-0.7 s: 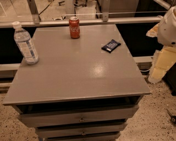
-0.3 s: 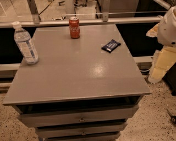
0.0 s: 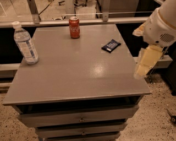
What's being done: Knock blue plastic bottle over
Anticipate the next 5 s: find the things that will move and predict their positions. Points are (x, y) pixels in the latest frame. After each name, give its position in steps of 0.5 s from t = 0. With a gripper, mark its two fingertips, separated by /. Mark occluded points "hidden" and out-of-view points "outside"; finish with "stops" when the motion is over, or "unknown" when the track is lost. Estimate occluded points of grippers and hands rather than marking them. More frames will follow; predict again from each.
clear plastic water bottle: (26, 45) (26, 45) (26, 45) (26, 45) (26, 45) (26, 45) (25, 45) (25, 45) (23, 45) (29, 37) (35, 35)
robot gripper: (138, 77)/(134, 33) (102, 71)/(101, 32) (80, 69)/(80, 31) (66, 67)/(67, 31) (49, 66)/(51, 32) (38, 66)/(42, 35) (28, 65)/(33, 38) (21, 64)/(26, 41) (19, 60)/(23, 44) (28, 52)/(31, 37) (39, 50)/(41, 35)

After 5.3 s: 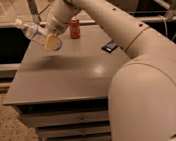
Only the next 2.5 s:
clear plastic water bottle: (39, 35) (50, 46) (54, 52) (56, 55) (59, 59) (60, 61)
robot gripper: (47, 50)/(47, 35) (59, 58)/(57, 42) (65, 62)/(62, 46) (66, 64)/(63, 47) (67, 67)/(62, 47) (72, 68)/(64, 42)

